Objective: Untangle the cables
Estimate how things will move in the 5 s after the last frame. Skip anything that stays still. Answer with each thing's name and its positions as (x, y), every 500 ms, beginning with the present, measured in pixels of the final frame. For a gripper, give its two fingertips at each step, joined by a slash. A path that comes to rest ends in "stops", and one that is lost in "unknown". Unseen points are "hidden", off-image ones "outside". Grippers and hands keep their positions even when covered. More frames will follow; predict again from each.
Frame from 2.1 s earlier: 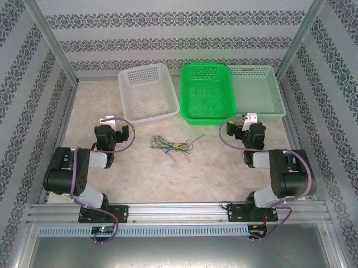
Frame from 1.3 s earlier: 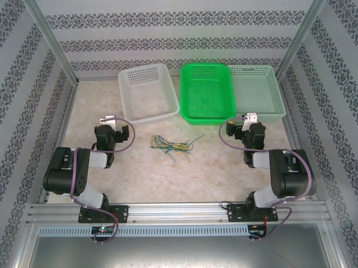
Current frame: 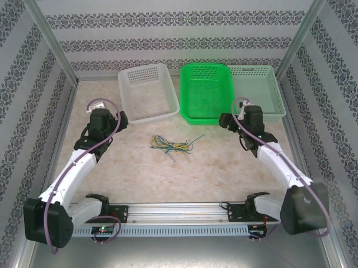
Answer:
green cable: (175, 145) (175, 145) (176, 145) (182, 146) (190, 146) (195, 144) (200, 141) (216, 138) (221, 134) (226, 129) (229, 126)
green cable: (170, 146) (170, 146) (172, 147) (179, 150) (186, 154) (189, 153) (185, 152) (187, 150) (183, 150) (179, 149) (176, 149)
yellow cable: (169, 145) (169, 145) (171, 145) (178, 147) (185, 149) (188, 149) (186, 148) (190, 144) (186, 142) (182, 140) (178, 138)
yellow cable: (172, 146) (172, 146) (174, 147) (180, 149) (187, 151) (190, 150) (188, 150) (194, 146) (190, 144) (186, 142) (181, 139)
blue cable: (169, 147) (169, 147) (172, 147) (179, 148) (187, 149) (191, 149) (190, 147) (195, 143) (192, 141) (188, 138) (186, 136)
robot's left gripper: (101, 122)/(121, 116) (139, 133)/(159, 135) (147, 137)/(165, 143) (144, 135)/(163, 140) (156, 137)/(174, 142) (179, 140)/(193, 147) (190, 145)/(191, 145) (171, 137)/(176, 139) (170, 138)/(183, 144) (174, 148)/(178, 150) (168, 140)/(169, 141)
robot's right gripper: (223, 117)/(238, 120) (196, 135)/(209, 137) (191, 143)/(201, 145) (201, 139)/(201, 139) (211, 130)/(212, 130) (208, 127)/(208, 127) (213, 124)/(214, 124) (247, 136)/(247, 136) (226, 132)/(226, 132) (224, 121)/(225, 122) (265, 118)/(265, 118)

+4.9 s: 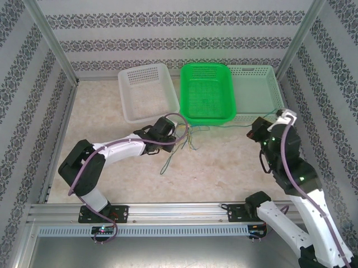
green cable: (230, 126) (225, 128) (242, 128) (228, 133) (220, 155) (213, 142) (206, 137) (201, 134) (195, 131) (190, 128) (185, 125)
yellow cable: (179, 138) (175, 137) (178, 138) (176, 140) (175, 145) (176, 141) (175, 141) (174, 142) (173, 144) stops
yellow cable: (182, 140) (176, 138) (182, 139) (179, 142) (178, 149) (178, 144) (177, 144) (176, 145) stops
blue cable: (186, 136) (188, 136) (187, 137) (187, 144) (187, 151) (186, 148) stops
robot's left gripper: (169, 140)/(171, 141) (163, 143)/(164, 143) (157, 143)/(158, 143) (153, 142)/(155, 144) (146, 136)/(158, 144) (165, 122)/(180, 134) (198, 129)/(206, 144) (205, 133)/(205, 133) (197, 122)/(198, 123) (192, 120)/(193, 121) (187, 121)/(187, 121)
robot's right gripper: (258, 118)/(259, 118) (258, 126)/(258, 127) (282, 120)/(282, 120) (266, 126)/(267, 126) (248, 146)/(248, 146) (240, 128)/(240, 129) (230, 120)/(231, 121) (226, 119)/(232, 121) (227, 132)/(237, 137) (212, 144)/(221, 150) (212, 142)/(213, 142)

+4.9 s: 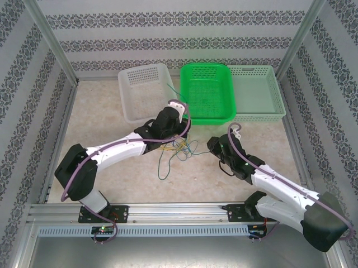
green cable: (187, 124) (180, 127) (174, 126) (163, 122) (152, 121) (146, 122) (140, 120) (137, 119) (137, 119) (137, 119) (125, 110)
yellow cable: (172, 145) (172, 145) (170, 145) (167, 144) (162, 145) (159, 145) (160, 146) (161, 146) (160, 146) (160, 146) (168, 149)
yellow cable: (175, 146) (175, 147) (173, 147) (169, 146) (164, 146) (161, 147) (163, 148) (164, 148) (163, 148) (162, 148) (170, 151)
blue cable: (185, 149) (185, 148) (184, 147) (179, 146) (177, 146) (174, 146) (175, 147) (175, 148) (175, 148) (174, 148) (181, 148)
robot's left gripper: (189, 121)/(189, 121) (178, 123)/(179, 123) (176, 119)/(176, 119) (165, 113)/(166, 113) (147, 109)/(148, 109) (146, 113)/(146, 112) (142, 113)/(142, 113) (129, 109)/(129, 109) (134, 110)/(134, 110) (136, 111)/(136, 110) (129, 107)/(130, 107)
robot's right gripper: (211, 141)/(214, 144) (219, 151)/(219, 151) (218, 153)/(220, 160) (212, 140)/(219, 144) (187, 153)/(200, 155) (167, 144)/(182, 140) (172, 143)/(175, 141) (201, 139)/(205, 139) (179, 152)/(193, 146) (171, 143)/(177, 140) (179, 141)/(180, 141)

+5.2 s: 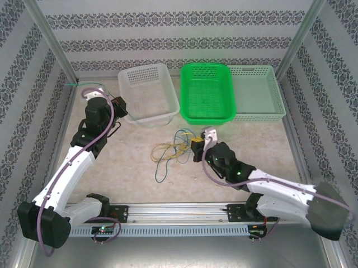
white plastic basket: (148, 93) (148, 93) (148, 93) (148, 93) (148, 93) (144, 95) (139, 98) (135, 99) stops
green cable: (120, 106) (124, 93) (140, 91) (140, 92) (141, 94) (138, 96) (135, 98) stops
yellow cable: (171, 150) (177, 154) (177, 154) (177, 154) (177, 154) (177, 154) (178, 155) (178, 155) (178, 155) (178, 155) (175, 153)
yellow cable: (173, 152) (180, 156) stops
blue cable: (183, 149) (189, 156) stops
robot's left gripper: (121, 99)/(122, 99) (122, 85)/(122, 84) (134, 82)/(134, 82) (124, 91)/(143, 94) (116, 105)/(134, 105) (122, 112)/(127, 112) (101, 112)/(118, 113) (124, 132)/(144, 136) (142, 173)/(160, 175) (151, 174)/(159, 175) (155, 173)/(155, 173)
robot's right gripper: (192, 139)/(192, 139) (203, 146)/(204, 146) (200, 147)/(201, 147) (200, 146)/(201, 146) (198, 145)/(198, 145) (202, 144)/(202, 144) (205, 150)/(211, 149) (205, 150)/(218, 148) (198, 149)/(212, 148) (201, 147)/(214, 147) (198, 152)/(212, 152)

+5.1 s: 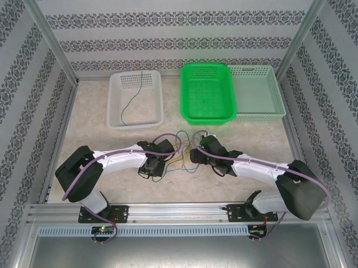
green cable: (172, 155) (168, 149) (165, 147) (164, 146) (164, 147) (161, 148) (148, 156) (145, 156) (145, 153) (146, 151) (150, 154)
yellow cable: (175, 152) (172, 147) stops
yellow cable: (178, 155) (175, 150) (174, 148) stops
robot's left gripper: (153, 172)/(154, 172) (142, 161)/(142, 161) (135, 152)/(135, 152) (139, 151)/(139, 151) (141, 151)/(141, 151) (141, 149)/(141, 149) (142, 137)/(142, 137) (117, 142)/(132, 141) (122, 150)/(141, 152) (126, 146)/(143, 150) (140, 145)/(151, 150)
robot's right gripper: (194, 153)/(208, 153) (195, 151)/(202, 152) (191, 151)/(203, 153) (187, 152)/(201, 148) (166, 163)/(177, 152) (147, 159)/(153, 150) (142, 166)/(143, 165) (143, 163)/(144, 163) (145, 152)/(146, 152) (147, 156)/(147, 155) (151, 160)/(151, 159)

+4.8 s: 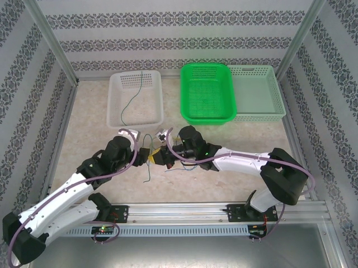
green cable: (147, 153) (154, 155) (160, 160) (153, 136) (144, 104) (130, 94) (135, 102) (132, 107) stops
robot's left gripper: (131, 144)/(147, 149) (140, 144)/(142, 145) (138, 143)/(138, 144) (133, 142)/(133, 143) (118, 103)/(119, 103) (111, 100)/(111, 100) (118, 104)/(123, 102) (114, 100)/(133, 96) (138, 123)/(157, 126) (140, 136)/(158, 139) (142, 141)/(159, 144)
robot's right gripper: (149, 158)/(149, 158) (158, 162)/(158, 162) (169, 171)/(169, 171) (167, 167)/(170, 164) (175, 145)/(184, 139) (190, 150)/(200, 146) (196, 151)/(207, 147) (201, 151)/(213, 150) (197, 150)/(209, 149) (198, 150)/(203, 150) (202, 138)/(202, 138)

